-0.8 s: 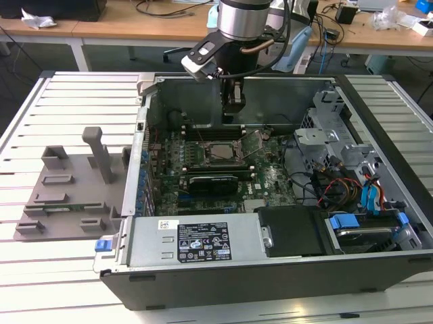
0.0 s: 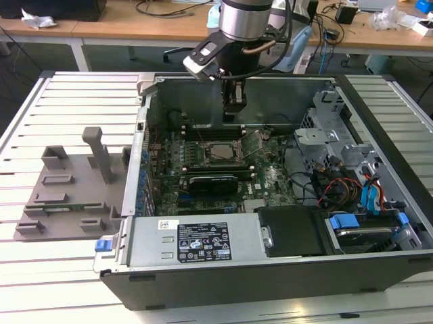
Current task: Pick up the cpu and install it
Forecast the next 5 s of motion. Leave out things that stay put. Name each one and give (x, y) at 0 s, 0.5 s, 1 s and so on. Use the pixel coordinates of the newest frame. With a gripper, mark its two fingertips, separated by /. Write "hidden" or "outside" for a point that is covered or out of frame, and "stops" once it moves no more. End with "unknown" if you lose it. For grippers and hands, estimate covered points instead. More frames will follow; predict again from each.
gripper: (227, 122)/(227, 122) (232, 122)/(232, 122) (235, 122)/(235, 122) (238, 122)/(238, 122) (241, 123)/(241, 122) (244, 123)/(244, 123) (247, 123)/(247, 123) (250, 123)/(250, 123) (253, 124)/(253, 124) (255, 125)/(255, 125) (258, 126)/(257, 125)

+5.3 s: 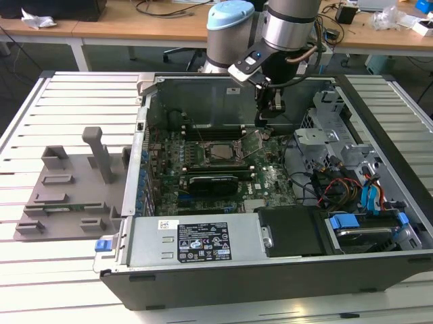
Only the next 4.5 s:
metal CPU socket retention bracket: (250, 144) (250, 144) (250, 144) (250, 144) (250, 144) (250, 144) (247, 142) (243, 141) stops
gripper: (259, 126)/(259, 126) (262, 128)/(262, 127) (264, 128)/(264, 128) (267, 128)/(267, 128) (270, 133)/(270, 133) (267, 139)/(267, 139) (261, 140)/(261, 140) (255, 140)/(255, 140) (252, 140)/(252, 140) (249, 140)/(249, 140)

